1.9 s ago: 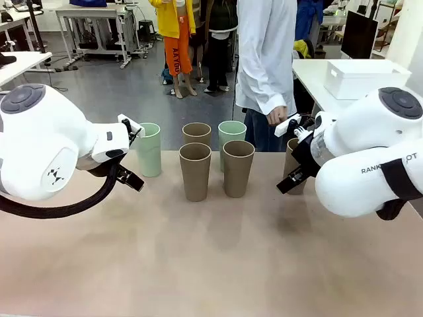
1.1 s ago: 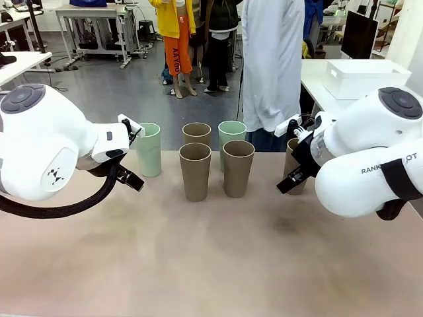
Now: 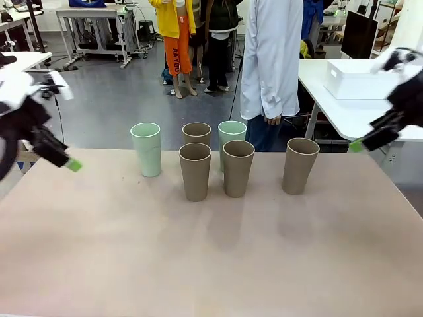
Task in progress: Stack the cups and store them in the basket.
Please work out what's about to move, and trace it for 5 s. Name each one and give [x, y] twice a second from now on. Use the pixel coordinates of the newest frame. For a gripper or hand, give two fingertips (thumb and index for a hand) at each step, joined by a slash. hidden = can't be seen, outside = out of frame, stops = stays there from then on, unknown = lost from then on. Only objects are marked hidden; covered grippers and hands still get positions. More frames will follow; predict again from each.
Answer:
hand on the left: [280, 120]/[278, 124] [279, 120]/[276, 124] [279, 120]/[276, 124] [280, 120]/[277, 124] [280, 120]/[277, 124] [270, 122]/[268, 126] [248, 127]/[245, 132] [225, 131]/[222, 137] [203, 135]/[200, 141] [183, 138]/[179, 142] [179, 139]/[175, 143]
robot's left gripper: [81, 169]/[69, 150] [39, 173]/[37, 151] [34, 170]/[36, 147] [37, 158]/[38, 135] [35, 153]/[38, 130] stops
robot's right gripper: [370, 130]/[351, 148] [409, 132]/[400, 154] [414, 135]/[408, 157] [414, 124]/[411, 149] stops

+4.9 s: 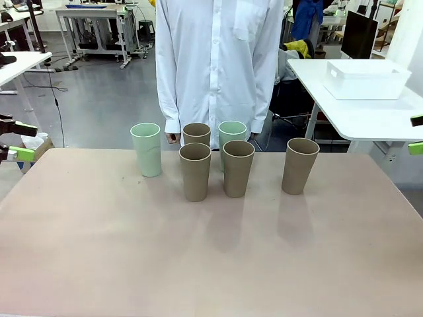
robot's left gripper: [34, 155]/[37, 132] [34, 155]/[37, 132] [34, 155]/[37, 132] [34, 155]/[37, 132] [52, 147]/[56, 132] [75, 135]/[78, 123] [89, 147]/[92, 133] [87, 145]/[90, 131] [102, 153]/[105, 139] [116, 154]/[121, 140] [124, 154]/[129, 141]
robot's right gripper: [412, 124]/[409, 148] [412, 124]/[410, 148] [413, 123]/[410, 148] [412, 124]/[410, 148] [390, 111]/[387, 130] [358, 113]/[358, 127] [344, 139]/[347, 153] [348, 139]/[351, 153] [325, 157]/[329, 172] [313, 163]/[319, 178] [310, 162]/[317, 176]

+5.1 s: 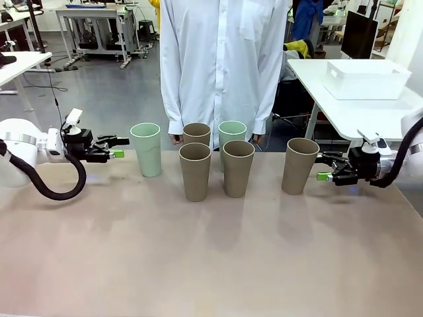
light green cup: [147, 149] [147, 149] [148, 150] [148, 150] [150, 150] [150, 149] [152, 149] [150, 147] [148, 147] [137, 143] [113, 149]
brown cup: [299, 166] [299, 166] [299, 166] [299, 166] [299, 166] [298, 166] [298, 166] [297, 166] [298, 166] [305, 164] [319, 170]
robot's left gripper: [126, 154]/[131, 141] [135, 155]/[140, 142] [142, 160]/[146, 147] [148, 160]/[151, 148] [152, 161]/[156, 148] [158, 161]/[161, 148] [160, 159]/[164, 148] [159, 156]/[162, 146] [159, 158]/[163, 147] [148, 150]/[153, 138] [123, 165]/[132, 148]
robot's right gripper: [309, 162]/[317, 176] [307, 160]/[313, 174] [303, 162]/[311, 175] [299, 162]/[307, 175] [291, 164]/[300, 176] [286, 165]/[294, 178] [285, 166]/[292, 176] [285, 165]/[293, 176] [285, 165]/[293, 176] [290, 161]/[298, 175] [301, 166]/[309, 186]

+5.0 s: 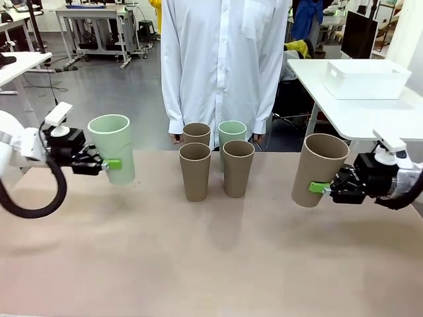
light green cup: [113, 149] [100, 159] [93, 160] stops
brown cup: [197, 149] [197, 149] [197, 149] [197, 149] [197, 149] [197, 149] [195, 139] [131, 70] [81, 78] [84, 132] [86, 142]
light green cup: [232, 147] [232, 147] [232, 147] [232, 147] [232, 147] [232, 147] [234, 137] [308, 89] [342, 106] [334, 151] [332, 158]
hand on the left: [182, 140]/[178, 143] [182, 140]/[178, 143] [182, 141]/[178, 144] [182, 141]/[178, 144] [183, 129]/[172, 134] [192, 116]/[174, 123] [205, 116]/[192, 127] [150, 48]/[119, 43] [109, 53]/[61, 31] [109, 113]/[54, 109] [190, 113]/[158, 124]
hand on the right: [254, 140]/[257, 143] [254, 140]/[257, 143] [254, 140]/[256, 143] [254, 140]/[256, 143] [251, 128]/[257, 133] [240, 115]/[250, 125] [229, 112]/[240, 128] [292, 64]/[330, 59] [322, 82]/[374, 77] [315, 125]/[360, 133] [249, 115]/[261, 133]
robot's left gripper: [123, 165]/[132, 148] [107, 183]/[118, 162] [105, 179]/[114, 157] stops

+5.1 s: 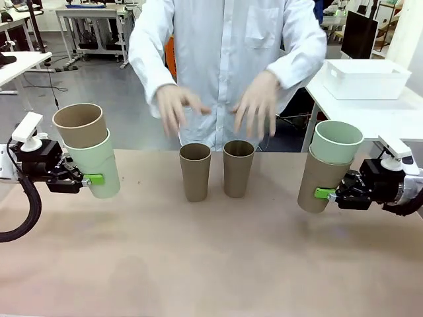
brown cup: [196, 172] [167, 121] [101, 56] [70, 85] [76, 112] [79, 124] stops
brown cup: [238, 168] [264, 117] [323, 61] [351, 102] [342, 130] [339, 141] stops
hand on the left: [210, 110]/[184, 124] [183, 101]/[164, 103] [124, 34]/[75, 13] [98, 49]/[48, 23] [104, 43]/[71, 22] [141, 98]/[130, 92] [179, 139]/[175, 143] [180, 143]/[176, 146] [176, 144]/[172, 147] [173, 144]/[168, 147] [188, 146]/[183, 149]
hand on the right: [233, 111]/[237, 131] [252, 92]/[270, 100] [305, 30]/[356, 26] [334, 56]/[391, 45] [346, 46]/[381, 33] [306, 99]/[318, 96] [261, 139]/[263, 143] [259, 138]/[262, 141] [258, 138]/[261, 140] [253, 138]/[256, 141] [256, 129]/[258, 132]

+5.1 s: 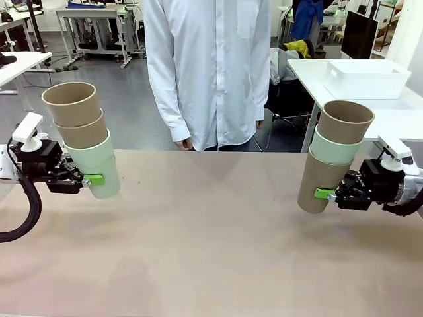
white plastic basket: [367, 79] [367, 79] [367, 79] [367, 79] [367, 79] [367, 79] [355, 74] [339, 67] [326, 60] [313, 62] [295, 82]
hand on the left: [192, 146]/[187, 149] [198, 148]/[194, 151] [247, 137]/[243, 141] [274, 121]/[271, 125] [344, 83]/[344, 88] [394, 64]/[400, 69] [390, 66]/[392, 73] [367, 60]/[367, 67] [338, 50]/[342, 57] [315, 47]/[317, 57] [271, 65]/[276, 75]
hand on the right: [257, 126]/[259, 129] [256, 109]/[256, 114] outside outside [323, 65]/[317, 71] [329, 63]/[326, 70] outside outside [323, 35]/[317, 36] [327, 39]/[319, 42] [327, 57]/[311, 65]

